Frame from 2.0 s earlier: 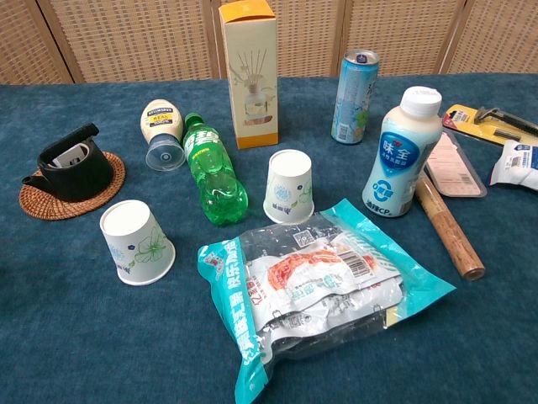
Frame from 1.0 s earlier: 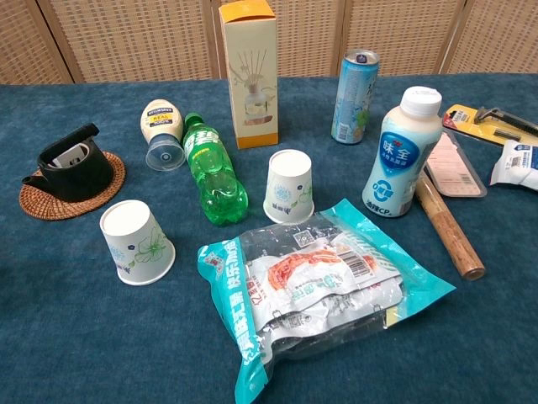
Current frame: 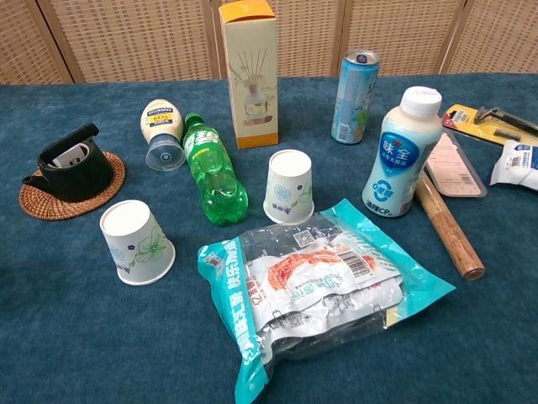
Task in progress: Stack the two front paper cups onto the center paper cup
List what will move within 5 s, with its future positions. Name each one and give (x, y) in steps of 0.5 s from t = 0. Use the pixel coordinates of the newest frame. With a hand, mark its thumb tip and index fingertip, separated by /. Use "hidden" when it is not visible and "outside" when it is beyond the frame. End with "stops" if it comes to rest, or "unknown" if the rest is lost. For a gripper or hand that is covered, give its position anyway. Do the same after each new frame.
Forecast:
white paper cup with blue flower: hidden hidden hidden hidden hidden (506, 77) (421, 53) (336, 84) (320, 109) (318, 124) (307, 134)
right robot hand: outside outside outside outside outside outside (450, 69)/(429, 17) (363, 98)/(338, 47) (345, 120)/(319, 74) (341, 133)/(315, 92) (327, 141)/(301, 102)

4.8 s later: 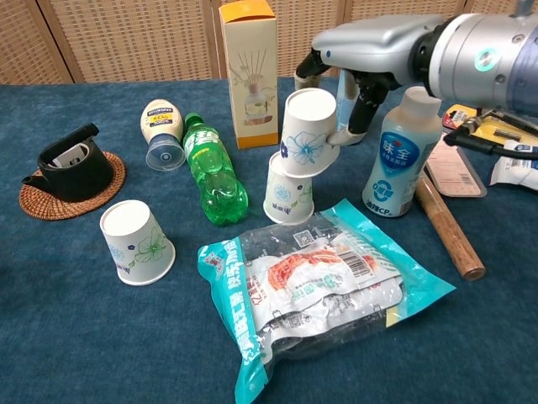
white paper cup with blue flower: (309, 133) (303, 135) (296, 137) (292, 151) (289, 178) stops
right robot hand: (330, 140)/(303, 101) (323, 142)/(297, 103) (316, 144)/(291, 105) (310, 142)/(282, 103) (306, 129)/(271, 88) (363, 101)/(317, 28) (452, 37)/(409, 0) outside outside outside outside

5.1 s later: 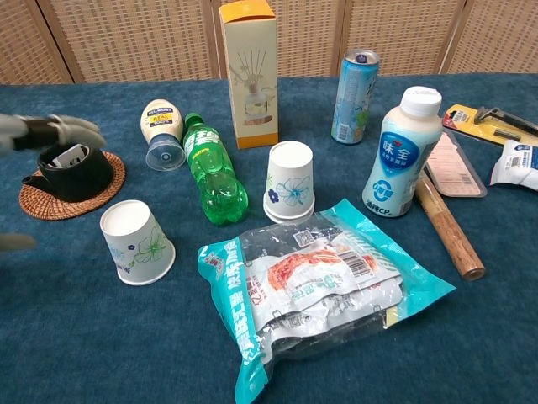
white paper cup with green flower: (138, 242) (138, 242) (138, 242) (138, 242) (138, 240) (139, 221) (161, 158) (223, 109) (256, 117) (279, 121) (290, 129)
left robot hand: (34, 242)/(103, 144) (86, 260)/(146, 176) (120, 270)/(167, 205) (125, 264)/(161, 218) (129, 253)/(159, 220) (133, 228)/(161, 201) (154, 165)/(185, 135) (217, 117)/(247, 83) (252, 124)/(278, 91) (277, 128)/(300, 97) (289, 136)/(312, 103)

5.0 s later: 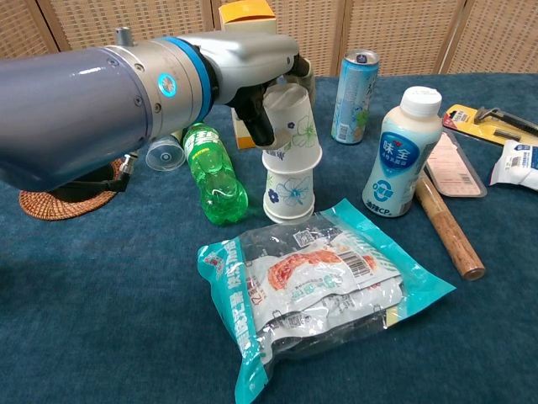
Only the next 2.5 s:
white paper cup with green flower: (290, 129) (288, 154) (289, 168) (290, 176) stops
left robot hand: (289, 136)/(312, 103) (283, 147)/(308, 107) (241, 126)/(274, 62) (185, 102)/(222, 17) outside outside

